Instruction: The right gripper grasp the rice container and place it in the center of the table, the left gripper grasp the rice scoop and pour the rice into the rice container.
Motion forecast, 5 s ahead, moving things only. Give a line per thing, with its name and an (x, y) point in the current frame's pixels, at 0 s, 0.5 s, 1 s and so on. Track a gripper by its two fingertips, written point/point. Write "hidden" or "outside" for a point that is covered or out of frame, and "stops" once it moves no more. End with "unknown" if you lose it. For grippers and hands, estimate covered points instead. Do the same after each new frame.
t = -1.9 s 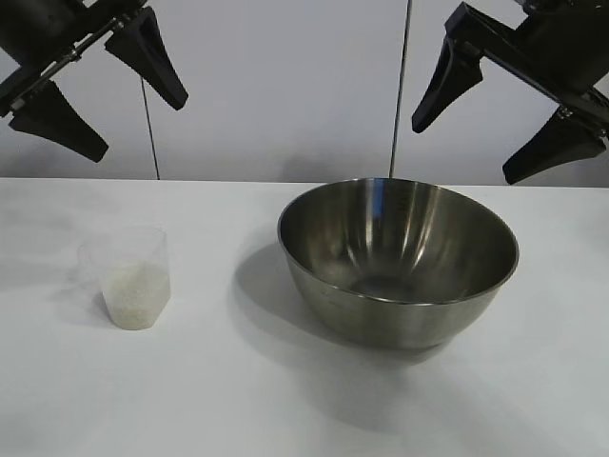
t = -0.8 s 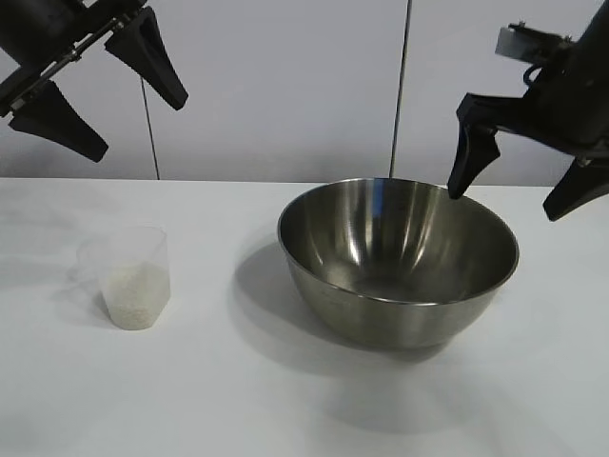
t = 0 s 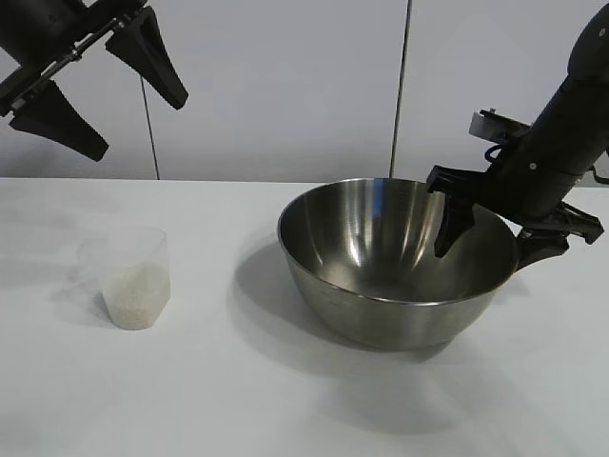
stainless steel bowl: (398, 262) (386, 251) (364, 203) (282, 244) (284, 288) (282, 291) stops
right gripper: (440, 254)/(507, 272) (460, 263)/(472, 264) (442, 230)/(453, 232) (373, 254)/(386, 258) (376, 288)/(390, 288) (348, 235)/(410, 242) (406, 164)/(474, 176) (593, 65)/(604, 80) outside outside outside

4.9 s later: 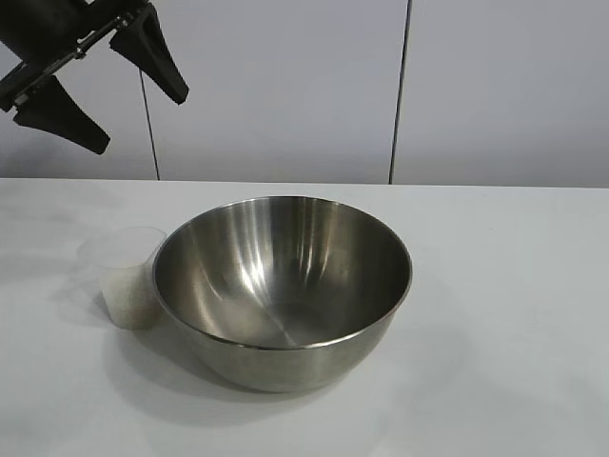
clear plastic rice scoop: (128, 277) (128, 277) (128, 277) (128, 277) (128, 277) (128, 277) (128, 277) (130, 277) (134, 276) (123, 271) (117, 266)
white rice: (136, 296) (136, 296) (136, 296) (136, 296) (136, 296) (136, 296) (136, 296) (137, 296) (140, 296) (127, 290) (121, 284)
left gripper: (183, 98)/(104, 149) (189, 82)/(112, 135) (182, 84)/(113, 135) (132, 142)/(87, 180) (81, 201)/(62, 224) (59, 266)/(53, 282) (78, 285)/(72, 303) (99, 278)/(92, 297) (111, 259)/(102, 276) (99, 242)/(93, 255) (89, 236)/(84, 248)

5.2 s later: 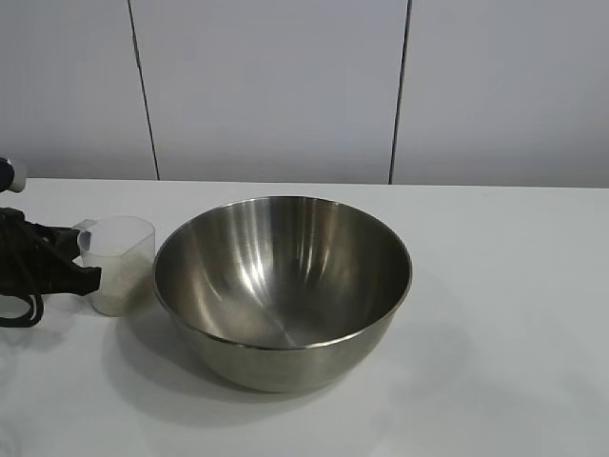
clear plastic rice scoop: (118, 265) (116, 191) (161, 134) (257, 197) (280, 196) (295, 182) (296, 162) (299, 154) (304, 173) (323, 109) (214, 25)
white rice: (122, 283) (120, 209) (157, 153) (252, 222) (283, 259) (293, 302) (289, 315) (287, 322) stops
left gripper: (88, 235)/(84, 248) (87, 157)/(83, 169) (147, 84)/(142, 96) (276, 138)/(273, 151) (314, 149)/(306, 160) (335, 138)/(326, 148) (351, 139)/(340, 145) (355, 134)/(346, 141) (363, 146)/(351, 154) (330, 66)/(320, 74) outside

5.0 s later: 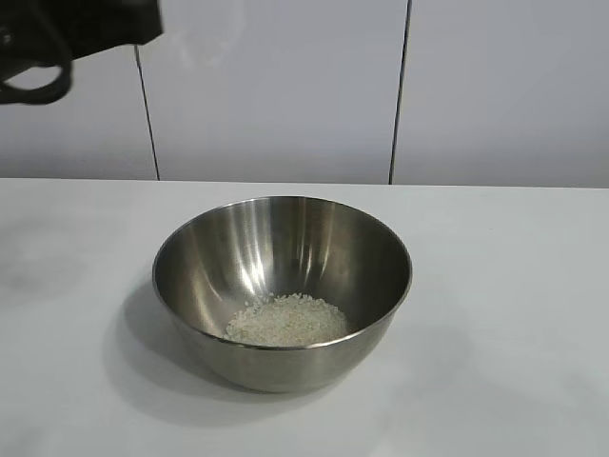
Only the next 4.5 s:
clear plastic rice scoop: (194, 21) (125, 201) (105, 281) (124, 282) (127, 282) stops
left gripper: outside (60, 242)/(56, 255) (71, 248)/(67, 261) (91, 259)/(86, 272) (83, 202)/(77, 217) (75, 141)/(68, 159) (70, 105)/(62, 124) outside outside outside

